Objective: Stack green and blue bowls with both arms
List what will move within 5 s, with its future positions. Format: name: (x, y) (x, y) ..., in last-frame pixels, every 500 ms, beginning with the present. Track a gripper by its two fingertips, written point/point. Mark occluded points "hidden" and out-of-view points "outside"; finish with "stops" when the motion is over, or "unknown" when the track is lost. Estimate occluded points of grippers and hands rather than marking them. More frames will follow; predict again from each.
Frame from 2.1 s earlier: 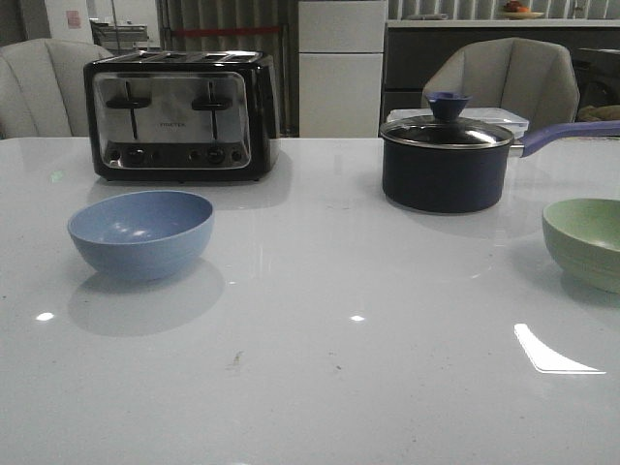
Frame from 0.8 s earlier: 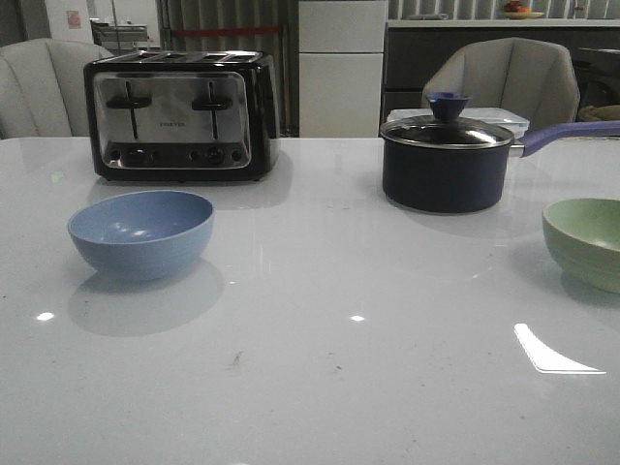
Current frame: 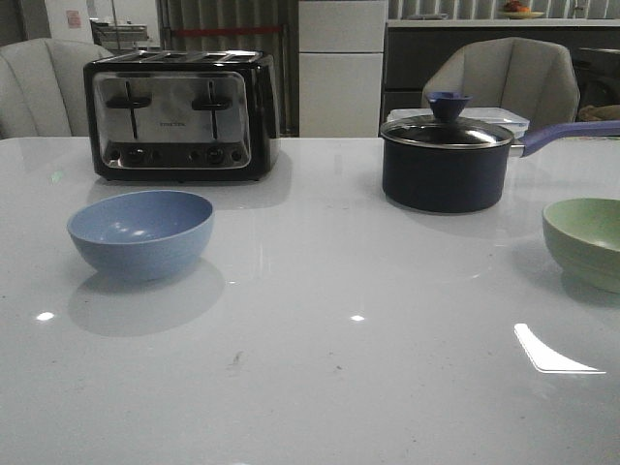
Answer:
green bowl: (610, 245) (610, 245) (610, 245) (607, 237) (603, 229) (509, 238) (342, 264) (325, 290) stops
robot's left gripper: outside outside outside outside outside outside outside outside outside outside outside/(6, 159)
robot's right gripper: outside outside outside outside outside (564, 183)/(584, 185) (388, 255)/(405, 253) (366, 286)/(398, 281) (367, 181)/(408, 173) (556, 110)/(603, 103) outside

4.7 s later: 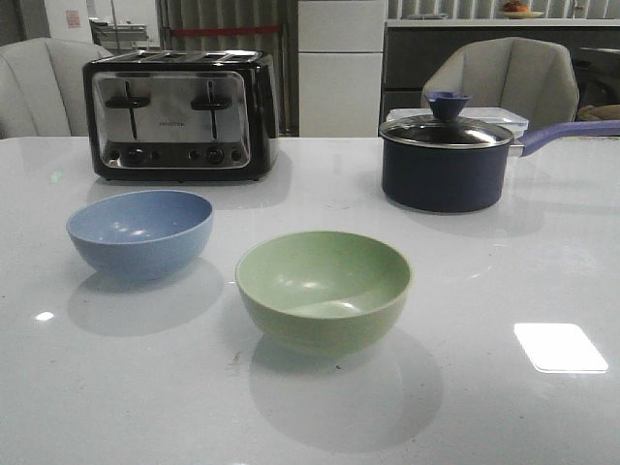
blue bowl: (140, 235) (140, 235) (140, 235) (144, 212) (221, 166) (285, 187) (316, 252) (324, 268) stops
robot's left gripper: outside (10, 191)/(63, 196) (78, 239)/(119, 243) (100, 230)/(112, 231) (153, 117)/(165, 118) (254, 198)/(266, 200) (261, 247)/(288, 252) (251, 86)/(293, 87) outside outside outside

